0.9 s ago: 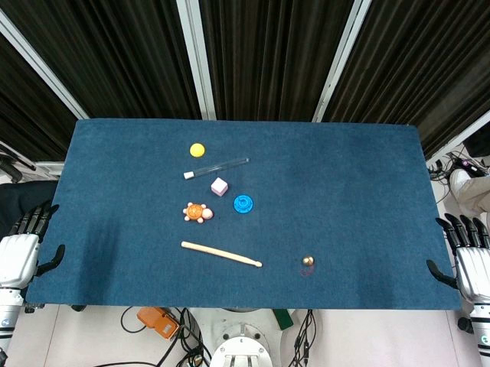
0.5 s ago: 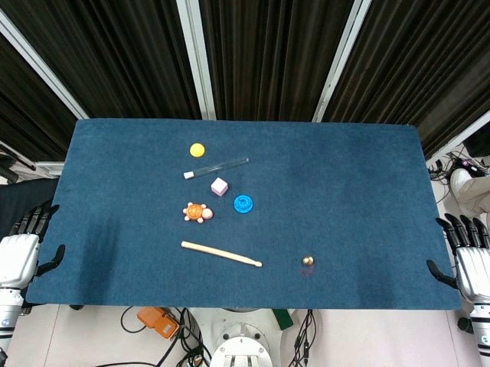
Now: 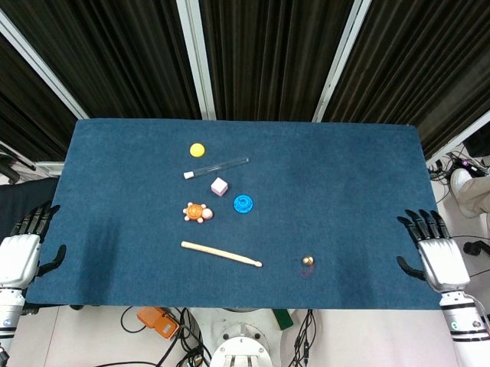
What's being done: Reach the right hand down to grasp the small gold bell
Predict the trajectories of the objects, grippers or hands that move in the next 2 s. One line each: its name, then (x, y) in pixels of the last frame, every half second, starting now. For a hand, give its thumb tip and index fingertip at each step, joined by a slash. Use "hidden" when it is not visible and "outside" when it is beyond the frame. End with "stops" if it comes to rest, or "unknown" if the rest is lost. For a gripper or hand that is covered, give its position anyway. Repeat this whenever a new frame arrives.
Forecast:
right robot hand: (399, 258)/(398, 218) (325, 265)/(311, 239) (310, 269)/(298, 248) (311, 266)/(303, 251) (309, 268)/(303, 256)

